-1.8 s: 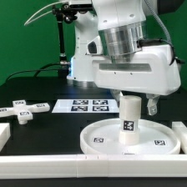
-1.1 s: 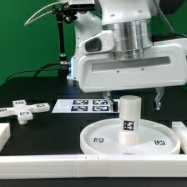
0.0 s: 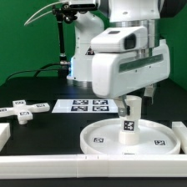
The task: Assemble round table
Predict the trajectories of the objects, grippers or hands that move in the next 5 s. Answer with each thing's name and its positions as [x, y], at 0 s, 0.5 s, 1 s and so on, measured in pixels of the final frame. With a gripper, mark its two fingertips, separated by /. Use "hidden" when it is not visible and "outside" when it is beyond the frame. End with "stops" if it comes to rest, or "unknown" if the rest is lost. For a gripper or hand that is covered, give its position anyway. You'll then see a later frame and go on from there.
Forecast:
gripper: [127, 114]/[146, 106] [130, 115]/[141, 106] [136, 116]/[132, 107] [138, 118]/[124, 109] [132, 117]/[124, 111] [131, 117]/[125, 110] [126, 117]/[128, 110] [121, 116]/[132, 111] [120, 114]/[138, 110] [118, 113]/[139, 112] [121, 112]/[141, 114]

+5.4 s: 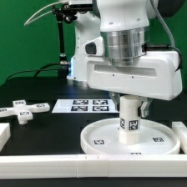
gripper: [123, 112]/[141, 115] [128, 111]/[137, 116] [130, 106]/[151, 114] [128, 107]/[156, 111] [137, 106]/[167, 109] [142, 103]/[172, 105] [135, 106]/[166, 105] [117, 105]/[147, 102] [94, 101]/[123, 99] [73, 99]/[102, 98] [55, 98]/[84, 99]

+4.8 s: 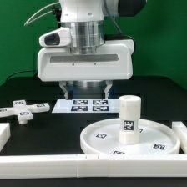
gripper: [71, 99]/[100, 99] [42, 97]/[70, 98] [38, 97]/[65, 99] [21, 96]/[48, 98] [17, 97]/[43, 99] [14, 98]/[40, 100] [5, 101]/[30, 103] [9, 102]/[33, 105] [9, 105]/[34, 107] stops

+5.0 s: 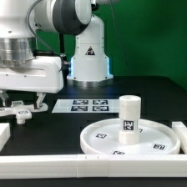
white cross-shaped table base: [20, 111] [19, 111] [19, 111] [20, 111] [20, 111] [21, 111] [26, 111] [56, 107] [82, 97] [99, 88] [120, 77]
gripper: [10, 106]/[34, 108] [9, 107]/[34, 110] [8, 107]/[32, 109] [8, 108]/[33, 110] [7, 110]/[33, 111] [11, 110]/[28, 111] [18, 110]/[36, 112] [60, 104]/[78, 106] [65, 100]/[83, 102] [96, 84]/[115, 86] [115, 69]/[137, 71]

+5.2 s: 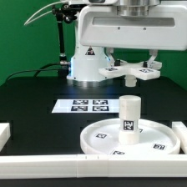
white cross-shaped table base: [131, 72] [132, 74] [131, 83] [130, 86] [128, 89] [128, 91] [128, 92] [127, 94] [130, 94] [132, 94] [132, 94]
gripper: [120, 69]/[144, 71] [122, 71]/[145, 73] [120, 81]/[143, 83] [119, 84]/[142, 86] [118, 87]/[141, 89] [118, 92]/[141, 94] [118, 92]/[141, 94] [118, 92]/[141, 94] [122, 92]/[141, 95] [125, 91]/[138, 96] [129, 91]/[135, 97]

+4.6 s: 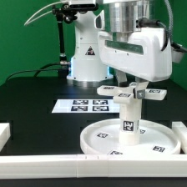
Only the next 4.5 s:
gripper: [126, 91]/[138, 96] [130, 91]/[133, 97] [136, 92]/[127, 98] [136, 91]/[126, 98] [139, 80]/[129, 86] [137, 77]/[135, 83] [130, 77]/[150, 81] [124, 79]/[154, 80] [119, 82]/[154, 80] [119, 85]/[150, 80]

